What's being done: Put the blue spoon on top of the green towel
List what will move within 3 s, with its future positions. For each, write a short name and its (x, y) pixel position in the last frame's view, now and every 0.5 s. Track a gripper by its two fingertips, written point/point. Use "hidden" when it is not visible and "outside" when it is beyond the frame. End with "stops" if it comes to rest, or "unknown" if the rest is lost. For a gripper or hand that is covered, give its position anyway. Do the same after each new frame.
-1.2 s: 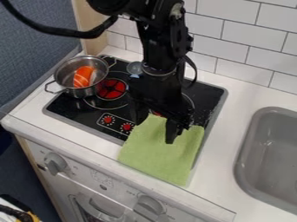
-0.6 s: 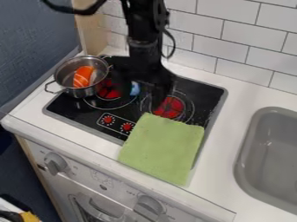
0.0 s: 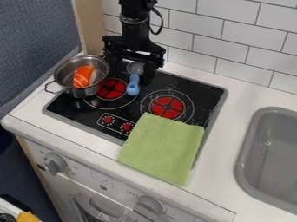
blue-handled spoon: (134, 78) (135, 78) (139, 79) (143, 80) (149, 121) (152, 145) (152, 150)
black robot gripper: (115, 76)/(146, 84) (116, 85)/(145, 92) (125, 88)/(148, 95) (134, 92)/(151, 98) (136, 136)/(153, 145) (134, 156)/(159, 171) (132, 146)/(165, 165)

